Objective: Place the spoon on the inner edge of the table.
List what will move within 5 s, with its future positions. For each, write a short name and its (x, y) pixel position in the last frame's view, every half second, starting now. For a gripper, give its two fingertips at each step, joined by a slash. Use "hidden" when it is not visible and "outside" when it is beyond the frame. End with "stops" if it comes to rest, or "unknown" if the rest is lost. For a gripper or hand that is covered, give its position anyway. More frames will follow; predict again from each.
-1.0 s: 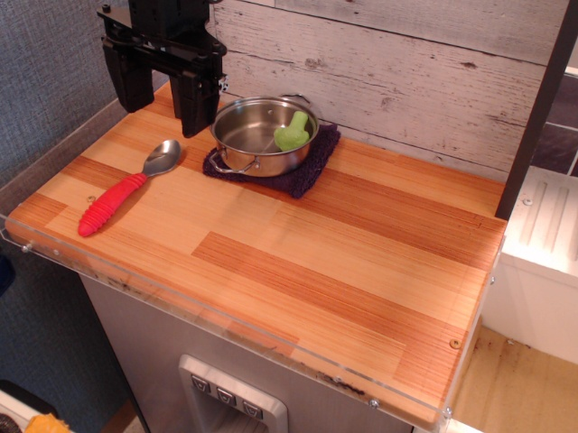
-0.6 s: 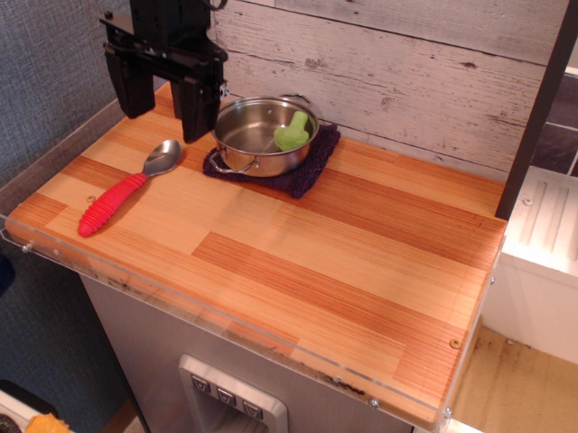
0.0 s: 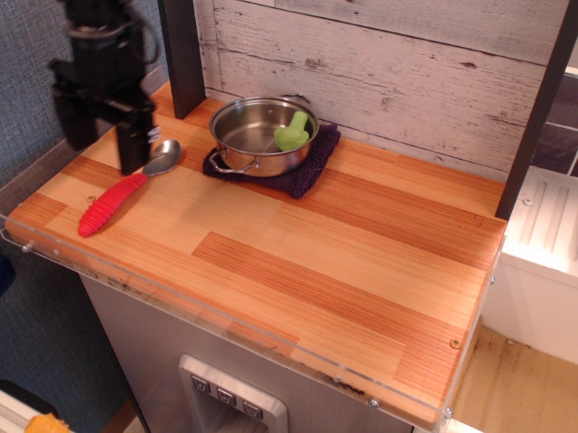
spoon with red handle: (129, 187) (129, 187) (129, 187) (126, 186) (118, 184) (144, 156) (248, 113) (364, 183) (397, 216) (391, 235) (390, 239)
black robot gripper: (83, 145)/(130, 170) (81, 169)/(129, 189) (79, 193)/(127, 207) (85, 192)/(124, 208) (96, 189)/(117, 203) (120, 161)/(146, 172) (222, 123)/(254, 132) (342, 193)/(373, 208) (374, 226)/(404, 242) (366, 247)/(401, 264) (351, 196)/(416, 226)

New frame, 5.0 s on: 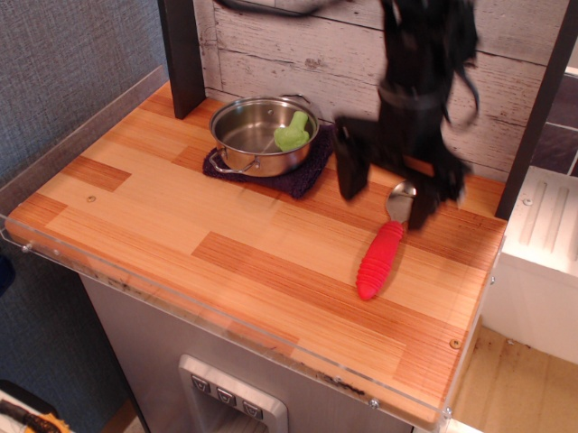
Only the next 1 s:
black robot gripper: (351, 196)/(416, 226) (245, 132)/(309, 161) (213, 150)/(274, 176)

